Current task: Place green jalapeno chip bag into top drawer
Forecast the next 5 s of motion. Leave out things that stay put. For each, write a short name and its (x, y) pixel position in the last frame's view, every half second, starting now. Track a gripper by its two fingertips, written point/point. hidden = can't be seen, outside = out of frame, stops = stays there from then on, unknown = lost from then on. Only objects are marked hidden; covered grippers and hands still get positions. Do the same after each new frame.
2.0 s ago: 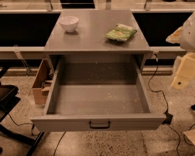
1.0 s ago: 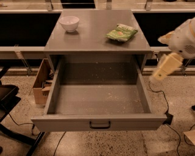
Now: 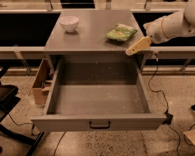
green jalapeno chip bag: (121, 33) (121, 33) (121, 33) (121, 33) (121, 33) (121, 33) (120, 33) (119, 34) (118, 35) (116, 36) (115, 36)
robot gripper with yellow fingers: (128, 53)/(144, 26) (127, 52)/(144, 25) (126, 45)/(145, 20) (125, 35)/(147, 13) (122, 30)/(146, 12) (118, 31)/(139, 16) (114, 34)/(132, 22) (112, 39)/(127, 26) (113, 38)/(120, 30) (113, 36)/(116, 33) (113, 36)/(115, 34)

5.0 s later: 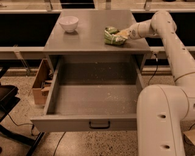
green jalapeno chip bag: (115, 36) (117, 35) (122, 32) (155, 12) (151, 29) (135, 56) (119, 68) (114, 74) (111, 78) (110, 79) (109, 85)
robot gripper with yellow fingers: (113, 36)/(115, 34) (115, 35)/(117, 32) (121, 31)/(122, 29) (155, 8)/(156, 5) (151, 25)/(152, 22) (134, 54)/(135, 48) (119, 66)/(120, 61) (114, 72)/(115, 67) (111, 76)/(112, 71) (109, 77)/(110, 73) (108, 83)/(117, 67)

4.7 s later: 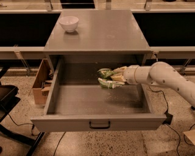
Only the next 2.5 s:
green jalapeno chip bag: (110, 79) (109, 88) (109, 89) (109, 86) (108, 92) (108, 98)
robot gripper with yellow fingers: (109, 77)/(110, 73) (108, 85)/(120, 64) (107, 85)/(122, 62) (107, 82)/(120, 64) (109, 77)/(116, 67) (112, 73)/(113, 70)

